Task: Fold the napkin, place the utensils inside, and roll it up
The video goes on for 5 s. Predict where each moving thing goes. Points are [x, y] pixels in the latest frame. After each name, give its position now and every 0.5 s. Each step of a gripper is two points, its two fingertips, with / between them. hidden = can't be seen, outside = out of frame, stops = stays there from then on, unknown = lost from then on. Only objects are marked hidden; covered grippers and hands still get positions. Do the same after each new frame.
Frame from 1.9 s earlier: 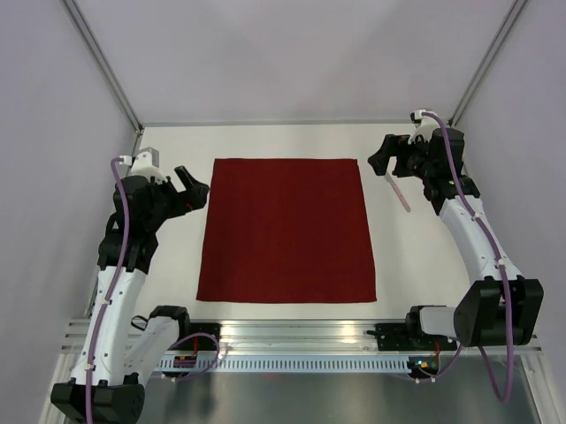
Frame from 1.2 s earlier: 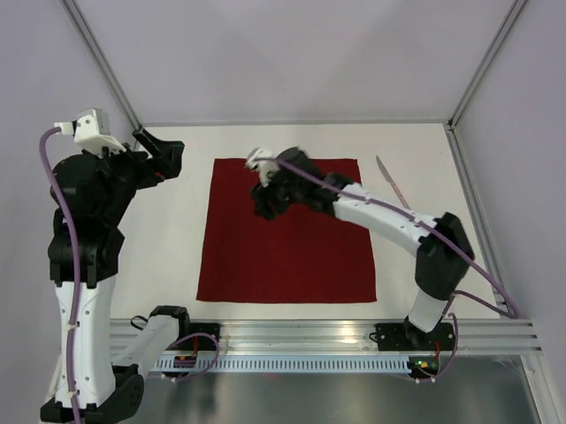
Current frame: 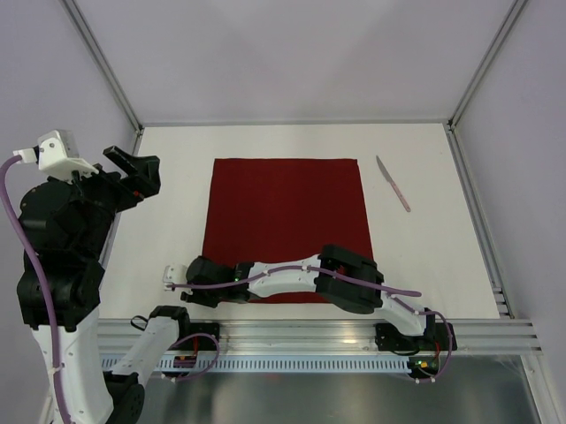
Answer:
dark red cloth napkin: [287, 231] [287, 231] [288, 230] [292, 227] [299, 221] [305, 215] [310, 211] [313, 208] stops
robot's left gripper: [121, 170]/[155, 156] [122, 172]/[156, 158] [123, 173]/[157, 159] [132, 174]/[165, 161] [143, 169]/[175, 157] [148, 166]/[180, 156] [152, 164]/[183, 153] [154, 162]/[185, 152] [158, 161]/[189, 151] stops
robot's right gripper: [199, 299]/[201, 291] [200, 292]/[200, 292] [206, 275]/[206, 275] [217, 237]/[217, 237] [272, 191]/[272, 191] [302, 173]/[302, 173] [322, 160]/[322, 160] [335, 154]/[335, 154] [345, 149]/[345, 149] [349, 151]/[349, 151] [351, 152]/[351, 152]

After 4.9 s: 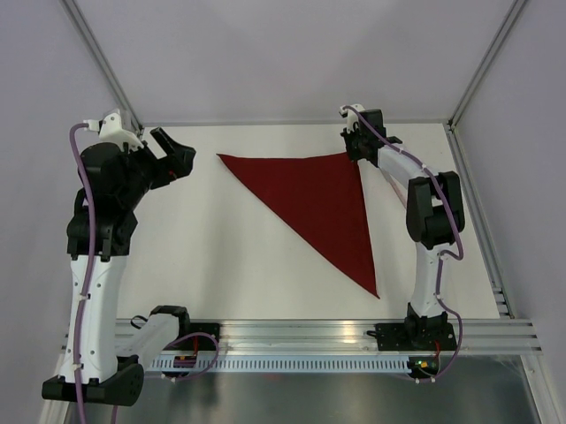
knife with pink handle: [394, 184] [394, 184] [394, 184] [394, 184] [393, 184] [393, 184] [388, 183] [352, 178] [306, 194] [292, 207] [291, 214]
robot's left gripper: [162, 160]/[192, 149] [165, 162]/[194, 151] [167, 164]/[196, 153] [172, 169]/[200, 160] [176, 173]/[204, 165] [176, 173]/[203, 165] [178, 173]/[205, 165] stops
robot's right gripper: [351, 152]/[351, 152] [351, 154]/[351, 154] [350, 157]/[364, 152] [390, 165]/[403, 161] [395, 192]/[406, 188] [398, 193]/[400, 192] [396, 195]/[396, 195] [362, 181]/[362, 181] [308, 201]/[308, 201] [299, 216]/[299, 216] [299, 221]/[299, 221]

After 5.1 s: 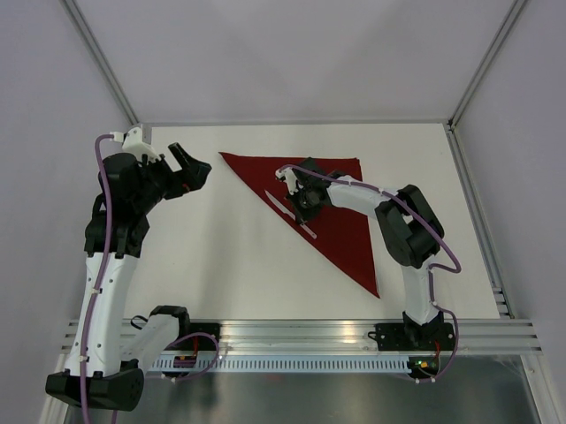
dark red cloth napkin: [314, 207] [314, 207] [314, 207] [314, 207] [314, 207] [314, 207] [314, 207] [314, 207] [314, 205] [311, 198] [308, 194]
robot's left gripper: [181, 174]/[208, 165] [183, 174]/[209, 167] [196, 167]/[222, 164] [301, 224]/[323, 247] [344, 269]/[352, 297] [365, 277]/[371, 302] [375, 282]/[379, 300] [377, 291]/[378, 292] [374, 272]/[374, 272] [330, 212]/[330, 212] [300, 198]/[300, 198]
robot's right gripper: [299, 221]/[299, 221] [297, 222]/[300, 220] [290, 203]/[302, 194] [371, 157]/[388, 155] [378, 167]/[394, 166] stops

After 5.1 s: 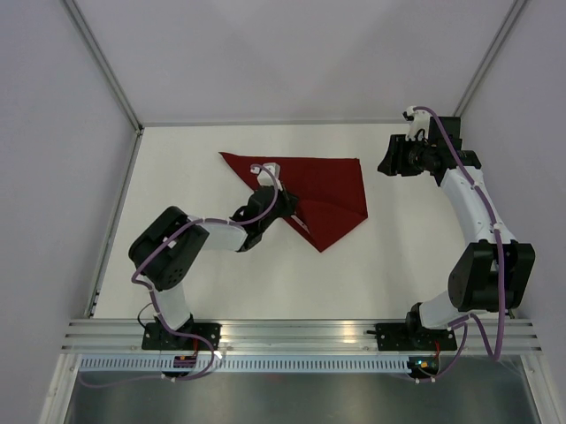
robot's left gripper: [297, 197]/[297, 197] [283, 193]/[283, 193] [279, 191]/[279, 191] [274, 190]/[274, 190] [265, 187]/[277, 184] [226, 173]/[236, 167] [223, 170]/[230, 163] [228, 164]/[233, 159] [229, 159]/[229, 159] [246, 152]/[246, 152] [279, 160]/[279, 160]
robot's right gripper: [380, 167]/[392, 167] [379, 168]/[392, 168] [379, 169]/[392, 168] [379, 169]/[391, 168] [378, 170]/[390, 169] [377, 170]/[390, 170] [377, 171]/[389, 170] [375, 173]/[387, 172] [375, 174]/[387, 173] [369, 178]/[381, 176] [355, 188]/[366, 185]

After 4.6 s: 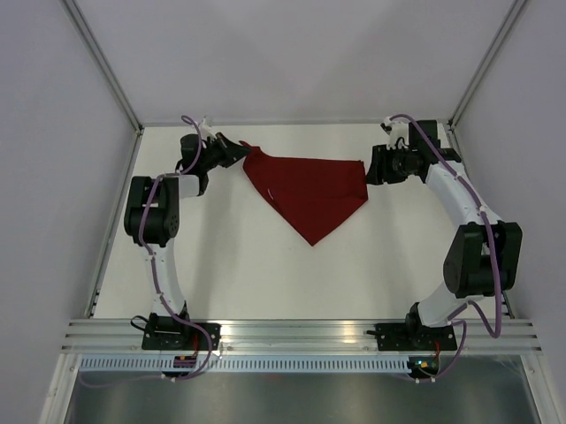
dark red cloth napkin: [309, 191] [311, 193] [313, 196] [317, 198] [321, 202] [327, 206] stops
robot's left gripper: [251, 150]/[251, 150] [283, 164]/[283, 164] [292, 182]/[292, 182] [308, 207]/[308, 207] [310, 224]/[310, 224] [319, 225]/[319, 225] [329, 242]/[329, 242] [333, 237]/[337, 245] [343, 239]/[346, 248] [349, 248]/[352, 257] [332, 188]/[339, 196]
robot's right gripper: [365, 180]/[376, 179] [353, 189]/[364, 186] [346, 192]/[350, 191] [345, 193]/[349, 191] [345, 193]/[349, 191] [346, 193]/[350, 192] [349, 198]/[353, 196] [350, 199]/[354, 197] [352, 198]/[356, 197] [353, 199]/[357, 197] [368, 203]/[372, 202]

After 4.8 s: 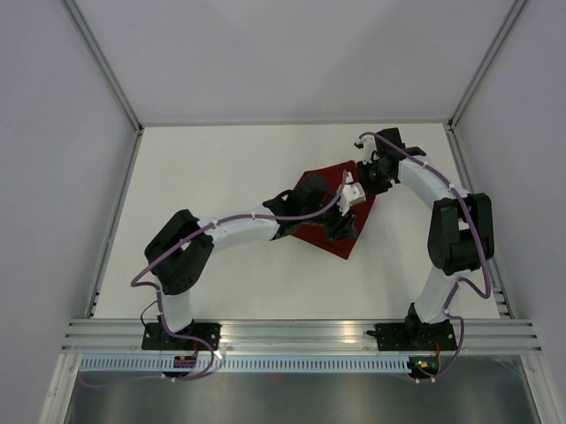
dark red cloth napkin: [331, 208] [327, 208] [323, 207] [319, 206] stops
robot's left gripper: [352, 223]/[356, 233] [286, 167]/[287, 167] [283, 194]/[283, 194] [283, 209]/[283, 209] [267, 217]/[273, 216] [258, 194]/[267, 193] [250, 173]/[262, 171] [251, 172]/[263, 171] [250, 176]/[263, 175] [249, 190]/[262, 190] [265, 218]/[277, 221]
robot's right gripper: [361, 197]/[366, 195] [372, 213]/[376, 212] [369, 215]/[372, 215] [358, 202]/[361, 201] [358, 201]/[368, 198] [356, 198]/[367, 188] [334, 240]/[339, 222] [324, 251]/[325, 233] [323, 250]/[324, 236] [322, 244]/[322, 240] [323, 242]/[323, 240]

